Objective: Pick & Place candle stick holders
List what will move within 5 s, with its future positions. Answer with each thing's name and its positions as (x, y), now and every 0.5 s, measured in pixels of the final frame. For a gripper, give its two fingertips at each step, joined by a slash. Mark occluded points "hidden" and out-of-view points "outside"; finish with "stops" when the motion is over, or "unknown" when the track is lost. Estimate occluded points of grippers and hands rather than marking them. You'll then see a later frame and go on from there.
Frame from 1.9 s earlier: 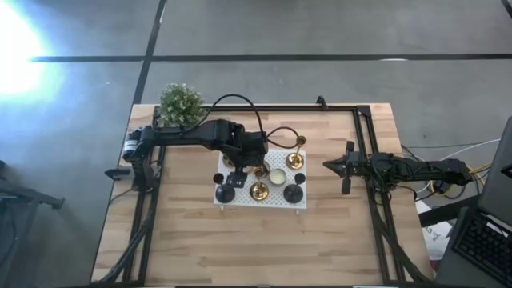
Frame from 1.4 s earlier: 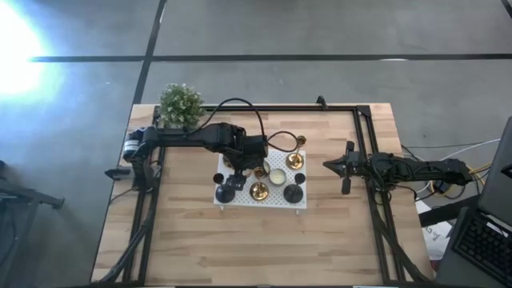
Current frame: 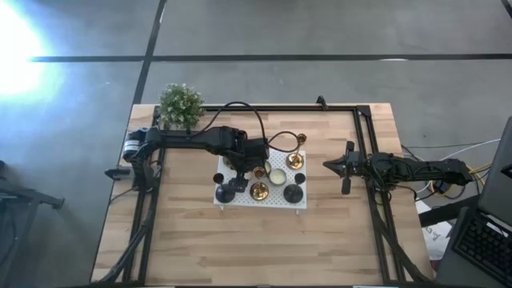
robot's left gripper: (250, 165)/(246, 183) (249, 166)/(245, 182) (249, 164)/(246, 182) (248, 163)/(245, 183) (247, 162)/(244, 182) (249, 159)/(246, 180) (251, 158)/(247, 178) (252, 157)/(247, 178) (255, 150)/(250, 172) (258, 141)/(254, 165) (260, 123)/(258, 148)

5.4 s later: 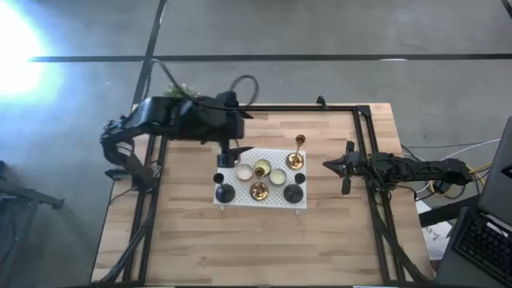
robot's left gripper: (252, 117)/(252, 145) (226, 115)/(228, 146) (200, 125)/(206, 153) (192, 155)/(196, 168) (201, 185)/(201, 185) (201, 186)/(201, 186) (199, 173)/(199, 173) (197, 161)/(197, 161) (201, 162)/(201, 162) (202, 161)/(202, 161) (202, 171)/(202, 171)

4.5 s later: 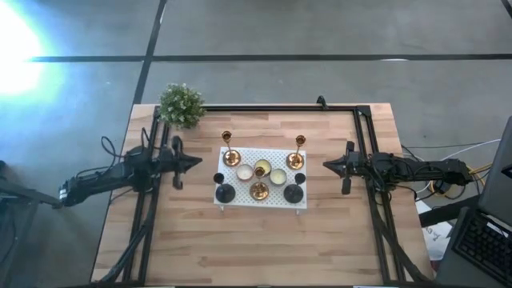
robot's left gripper: (202, 161)/(202, 161) (202, 171)/(202, 171) stops
robot's right gripper: (323, 164)/(323, 164) (323, 164)/(323, 164) (323, 164)/(323, 164) (323, 164)/(323, 164) (322, 162)/(322, 162) (326, 178)/(326, 178) stops

